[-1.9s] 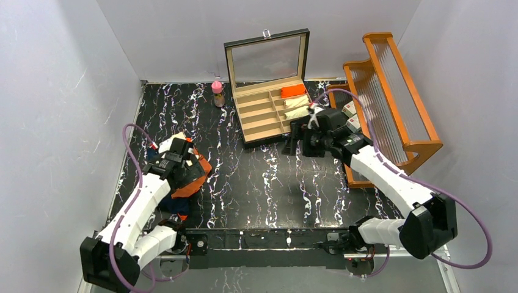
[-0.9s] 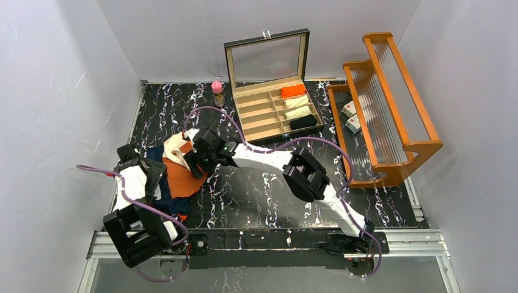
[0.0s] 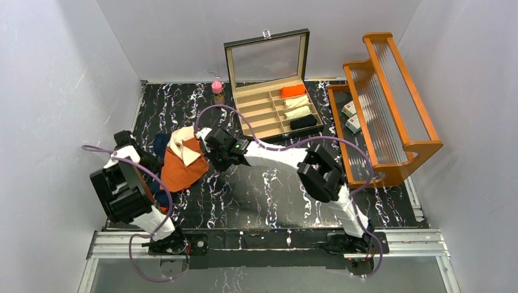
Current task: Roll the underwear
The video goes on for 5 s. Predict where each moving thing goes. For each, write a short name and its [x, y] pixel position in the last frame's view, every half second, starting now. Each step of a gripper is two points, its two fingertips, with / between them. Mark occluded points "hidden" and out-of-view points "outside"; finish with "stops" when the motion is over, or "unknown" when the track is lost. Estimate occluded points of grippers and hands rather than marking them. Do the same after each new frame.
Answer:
orange underwear with cream waistband: [184, 160] [181, 149] [180, 145] [181, 144] [201, 125] [244, 163] [258, 208] [248, 204] stops
navy underwear with orange trim: [163, 172] [167, 147] [168, 138] [168, 137] [173, 141] [174, 145] stops
robot's left gripper: [160, 170]/[161, 168] [159, 139]/[168, 129] [173, 133]/[189, 125] [182, 141]/[185, 140] [181, 92]/[183, 91] [243, 142]/[245, 142] [248, 172]/[249, 172] [227, 179]/[228, 179] [218, 189]/[220, 189] stops
robot's right gripper: [216, 168]/[216, 168] [217, 175]/[229, 166] [241, 166]/[260, 158] [249, 160]/[266, 156] [260, 149]/[277, 146] [279, 152]/[298, 150] [285, 184]/[301, 179] [270, 197]/[284, 194] [246, 182]/[256, 179] [244, 184]/[252, 180] [250, 177]/[250, 177]

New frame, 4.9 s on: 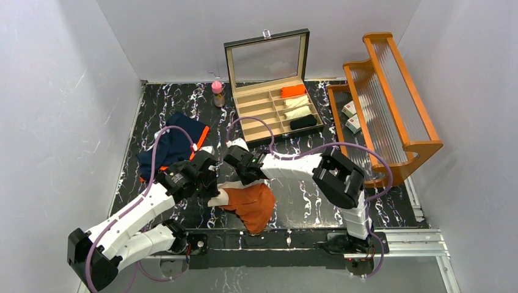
orange underwear with cream waistband: [246, 206] [252, 202] [258, 197] [264, 193] [266, 188] [267, 187] [267, 187] [267, 187] [267, 187] [265, 188] [262, 189]
robot's left gripper: [216, 192]/[218, 192] [215, 175]/[216, 175] [220, 173]/[222, 174] [230, 168]/[231, 169] [201, 149]/[224, 158] [213, 178]/[237, 176] [228, 176]/[247, 177] [230, 179]/[239, 180] [228, 180]/[230, 180] [199, 182]/[220, 180] [210, 163]/[234, 161]
robot's right gripper: [248, 178]/[248, 178] [271, 152]/[271, 152] [285, 172]/[285, 172] [302, 160]/[302, 160] [293, 140]/[305, 139] [288, 181]/[297, 181] [282, 189]/[289, 190] [283, 188]/[291, 189] [284, 188]/[291, 189] [287, 187]/[295, 187] [290, 165]/[302, 166]

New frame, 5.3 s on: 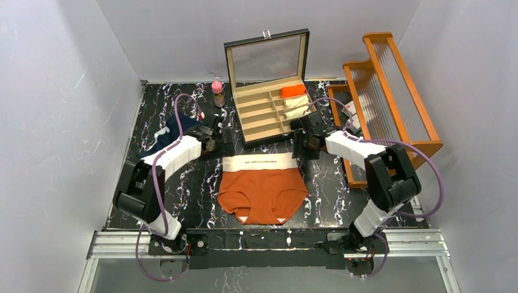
orange underwear with cream waistband: [262, 189] [262, 189] [262, 182] [259, 170] [258, 186] [261, 195] [264, 184] [268, 177] stops
robot's left gripper: [211, 158]/[232, 155] [218, 160]/[230, 158] [227, 159]/[228, 159] [215, 145]/[216, 145] [203, 160]/[204, 160] [220, 165]/[221, 165] [222, 155]/[224, 155] [209, 146]/[226, 146] [221, 157]/[237, 154] [235, 176]/[251, 175] [230, 169]/[249, 168]
robot's right gripper: [293, 157]/[304, 158] [290, 157]/[298, 158] [292, 155]/[292, 155] [298, 146]/[298, 146] [312, 162]/[312, 162] [301, 163]/[301, 163] [297, 148]/[297, 148] [294, 134]/[305, 134] [286, 174]/[290, 174] [280, 201]/[283, 201] [289, 215]/[292, 215]

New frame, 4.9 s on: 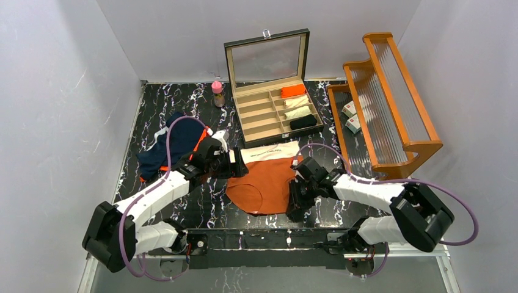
robot's left gripper: [230, 172]/[248, 171] [236, 157]/[254, 158] [236, 158]/[251, 159] [233, 156]/[248, 157] [239, 152]/[256, 153] [232, 187]/[248, 187] [229, 188]/[246, 187] [216, 184]/[237, 180] [209, 190]/[228, 184] [218, 189]/[228, 185] [222, 188]/[225, 187]
robot's right gripper: [287, 212]/[290, 212] [290, 212]/[293, 212] [276, 196]/[279, 196] [278, 205]/[281, 205] [275, 170]/[282, 169] [287, 153]/[294, 153] [286, 151]/[295, 150] [283, 172]/[294, 171] [281, 180]/[293, 179] [264, 154]/[276, 155] [237, 158]/[248, 157]

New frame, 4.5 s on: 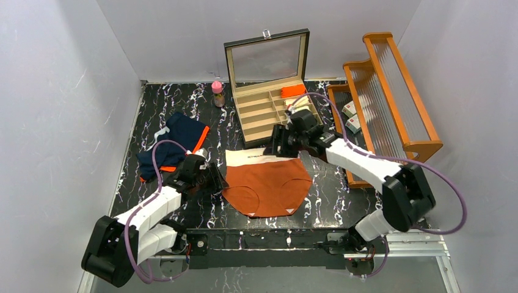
orange underwear with cream waistband: [267, 181] [267, 181] [267, 181] [267, 181] [265, 182] [262, 184] [265, 182] [267, 182] [273, 183] [278, 183] [278, 183]
robot's left gripper: [218, 189]/[228, 185] [222, 188]/[225, 187] [222, 189]/[224, 188] [222, 189]/[223, 189] [222, 190]/[223, 189] [218, 184]/[220, 184] [220, 183]/[221, 183] [243, 183]/[244, 183] [272, 183]/[273, 183] [291, 181]/[292, 181] [292, 182]/[294, 182]
robot's right gripper: [264, 153]/[276, 155] [237, 158]/[248, 157] [221, 156]/[230, 154] [223, 155]/[227, 154] [224, 156]/[227, 155] [222, 154]/[222, 154] [227, 144]/[227, 144] [246, 144]/[246, 144] [271, 145]/[271, 145] [286, 144]/[286, 144] [285, 149]/[285, 149]

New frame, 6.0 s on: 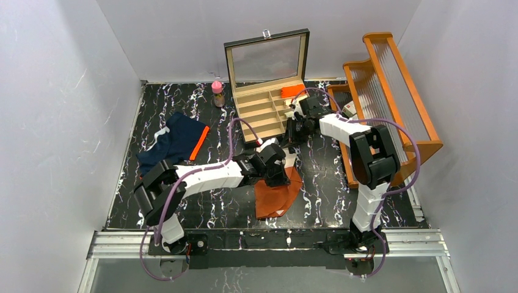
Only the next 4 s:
orange underwear with cream waistband: [278, 183] [278, 183] [278, 183] [278, 183] [278, 180] [274, 179] [267, 180] stops
robot's left gripper: [288, 182]/[289, 181] [285, 181]/[286, 180] [285, 181]/[286, 181] [285, 181]/[286, 181] [278, 180]/[279, 180] [258, 177]/[259, 177] [237, 181]/[238, 180] [223, 191]/[225, 191] [234, 187]/[235, 187]
robot's right gripper: [281, 146]/[281, 146] [286, 149]/[298, 153] [289, 155]/[295, 157] [292, 158]/[292, 158] [279, 140]/[279, 140] [250, 142]/[250, 142] [231, 145]/[231, 145] [225, 153]/[225, 153] [243, 145]/[243, 145]

